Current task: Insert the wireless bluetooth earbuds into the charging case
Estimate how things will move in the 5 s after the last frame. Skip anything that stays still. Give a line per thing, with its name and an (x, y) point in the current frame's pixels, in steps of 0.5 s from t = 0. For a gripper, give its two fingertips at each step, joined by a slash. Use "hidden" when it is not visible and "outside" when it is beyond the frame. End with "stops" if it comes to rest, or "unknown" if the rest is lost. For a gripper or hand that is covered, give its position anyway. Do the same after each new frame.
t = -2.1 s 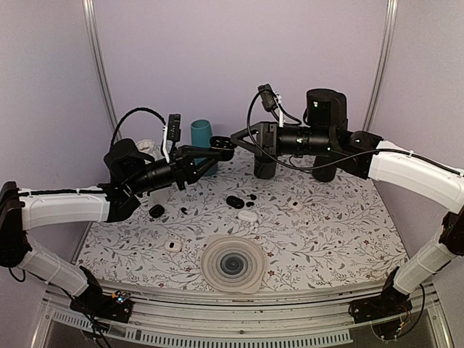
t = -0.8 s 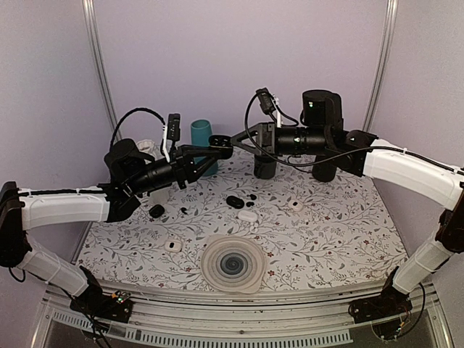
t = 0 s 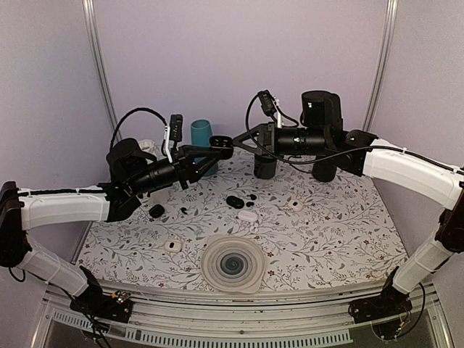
black charging case: (222, 147) (225, 152) (230, 156) (236, 160) (241, 163) (241, 161) (238, 156) (238, 155) (238, 156) stops
robot's left gripper: (218, 152)/(220, 155) (222, 156)/(225, 159) (227, 162)/(232, 166) (234, 168)/(238, 172) (240, 172)/(244, 176) (238, 165)/(242, 169) (235, 161)/(238, 164) stops
robot's right gripper: (233, 143)/(235, 143) (236, 147)/(238, 148) (239, 154)/(241, 155) (240, 157)/(244, 159) (240, 157)/(246, 160) (241, 152)/(247, 155) (238, 149)/(244, 150) (237, 150)/(243, 150) (239, 149)/(249, 148) (247, 148)/(257, 149) (241, 156)/(249, 156)

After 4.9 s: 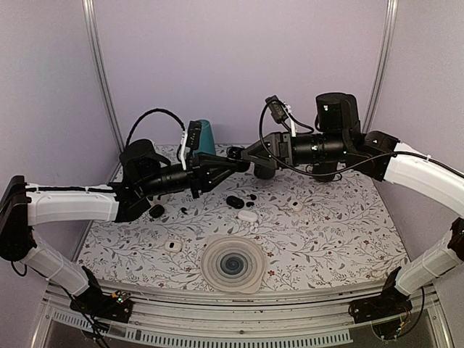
robot's right gripper: (241, 156)/(250, 156) (240, 156)/(248, 156) (238, 155)/(247, 156) (235, 155)/(245, 157) (236, 156)/(245, 156) (239, 156)/(245, 156) (241, 158)/(244, 157) (241, 159)/(243, 158) (239, 163)/(242, 160) (246, 161)/(251, 155) (248, 146)/(256, 146)

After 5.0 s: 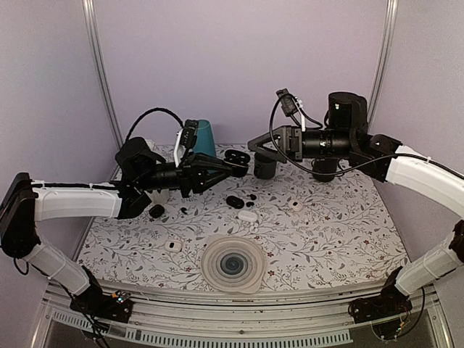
black charging case: (236, 163) (234, 162) (234, 159) (234, 155) (235, 155) (244, 167) (286, 179) (325, 197) (330, 210) stops
robot's left gripper: (231, 167)/(231, 170) (230, 163)/(230, 166) (229, 161)/(228, 162) (231, 158)/(231, 159) (231, 155)/(230, 156) (221, 179)/(226, 184) (203, 194)/(218, 200) (207, 178)/(223, 188) (207, 178)/(224, 189) (208, 174)/(225, 186) (207, 174)/(225, 186)
robot's right gripper: (248, 146)/(256, 146) (242, 149)/(242, 148) (242, 167)/(249, 164) (239, 156)/(242, 156) (238, 156)/(240, 156) (245, 167)/(247, 167) (289, 181)/(292, 182) (327, 197)/(330, 200) (330, 208)/(335, 213) (332, 204)/(345, 215) (308, 194)/(324, 200)

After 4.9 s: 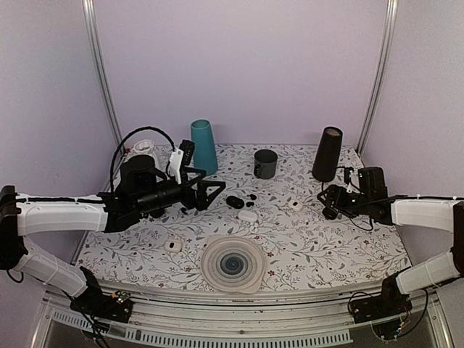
white oval charging case: (248, 216) (248, 216) (247, 216) hidden hidden hidden (241, 180) (240, 178) (239, 174) (237, 169) (236, 164)
robot's left gripper: (207, 174)/(225, 186) (202, 171)/(220, 182) (197, 171)/(216, 182) (196, 172)/(215, 183) (195, 173)/(212, 177) (206, 174)/(217, 171) (223, 177)/(229, 173) (230, 180)/(235, 176) (234, 179)/(237, 177) (233, 171)/(235, 170) (232, 163)/(233, 163)
robot's right gripper: (318, 196)/(333, 204) (266, 202)/(282, 201) (239, 217)/(253, 210) (238, 223)/(249, 215) (242, 221)/(250, 215) (244, 192)/(253, 186) (235, 190)/(245, 183) (235, 186)/(245, 178) (235, 185)/(245, 178) (227, 189)/(250, 172) (241, 166)/(259, 157)

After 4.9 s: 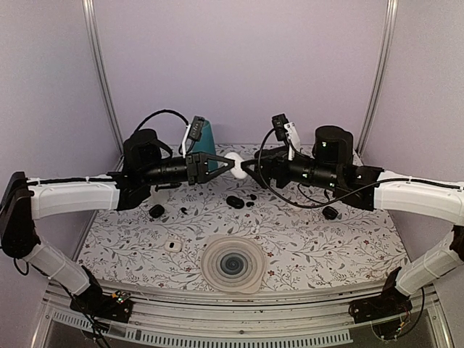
white oval charging case: (236, 165) (235, 162) (234, 159) (233, 158) (232, 157) (232, 157) (239, 149) (242, 147) (239, 152) (236, 155) (235, 157)
robot's left gripper: (232, 163)/(233, 164) (230, 159)/(229, 160) (228, 159)/(227, 162) (227, 156)/(226, 159) (227, 157)/(226, 160) (227, 156)/(226, 159) (228, 159)/(227, 167) (230, 168)/(229, 177) (227, 157)/(227, 167) (229, 155)/(230, 164) (232, 159)/(233, 164)
robot's right gripper: (241, 166)/(261, 156) (243, 163)/(255, 157) (250, 154)/(260, 152) (249, 159)/(254, 155) (243, 157)/(244, 156) (242, 158)/(242, 158) (245, 153)/(246, 152) (246, 147)/(247, 147) (250, 150)/(251, 149) (245, 154)/(246, 153) (244, 155)/(245, 154)

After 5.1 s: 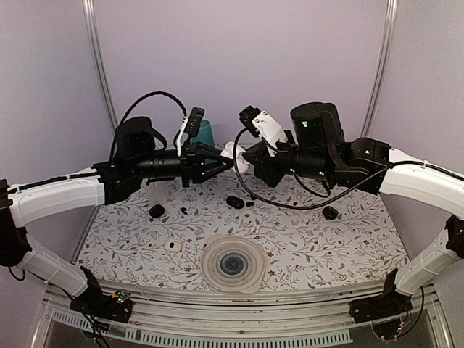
white oval charging case: (236, 157) (232, 167) (218, 157) (210, 156) (206, 152) stops
robot's left gripper: (232, 160)/(233, 163) (229, 168)/(230, 172) (213, 159)/(214, 163) (205, 157)/(206, 161) (201, 153)/(203, 157) stops
robot's right gripper: (244, 156)/(246, 154) (239, 161)/(250, 150) (257, 154)/(271, 147) (261, 188)/(275, 186) (254, 225)/(262, 223) (250, 223)/(256, 222) (257, 220)/(262, 220) (255, 225)/(260, 225) (247, 220)/(252, 219) (244, 219)/(250, 219) (238, 221)/(244, 219)

